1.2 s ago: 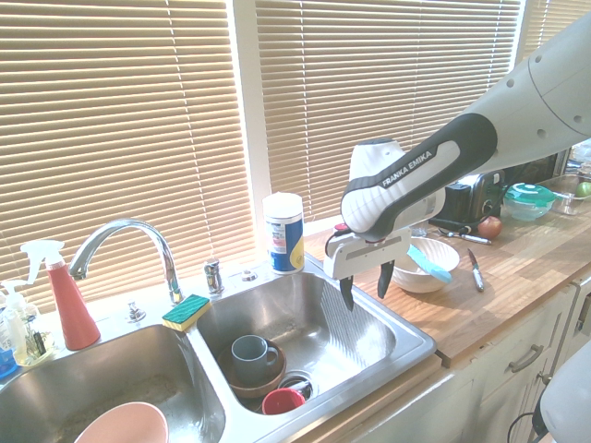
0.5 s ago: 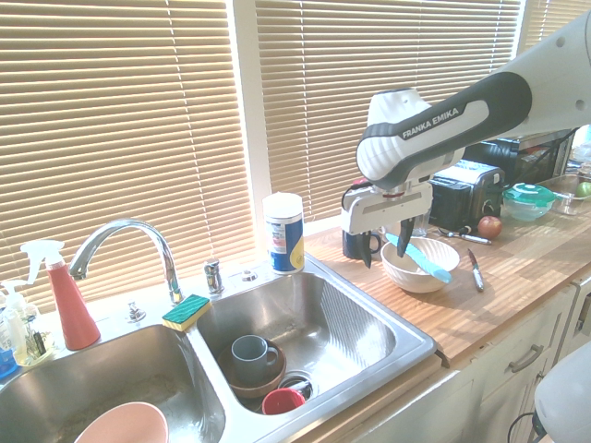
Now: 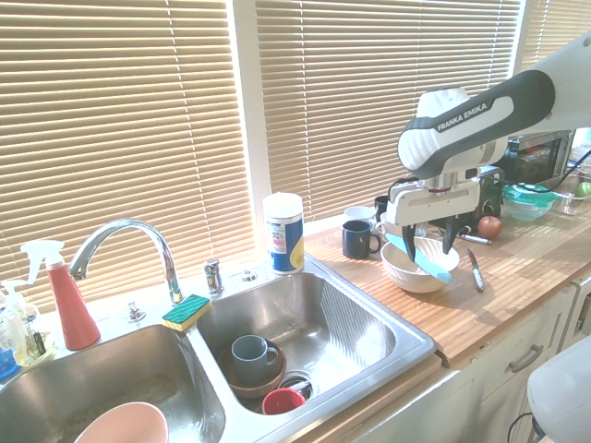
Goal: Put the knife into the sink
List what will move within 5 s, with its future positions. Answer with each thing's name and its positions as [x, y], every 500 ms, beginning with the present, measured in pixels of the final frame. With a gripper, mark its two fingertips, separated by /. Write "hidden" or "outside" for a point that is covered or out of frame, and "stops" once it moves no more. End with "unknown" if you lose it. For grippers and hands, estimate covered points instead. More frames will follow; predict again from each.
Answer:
light blue plastic knife: [419, 258] [419, 258] [419, 258] [416, 258] [412, 256] [403, 240] [375, 243] [334, 297] [330, 331] [324, 343] [317, 352]
robot gripper: [413, 261]/[445, 254] [416, 267]/[448, 260] [416, 271]/[441, 264] [415, 271]/[430, 266] [413, 271]/[423, 266] [403, 255]/[415, 249] [375, 257]/[386, 251] [335, 311]/[345, 302] [334, 345]/[343, 337] [330, 357]/[338, 349] [325, 365]/[333, 357]

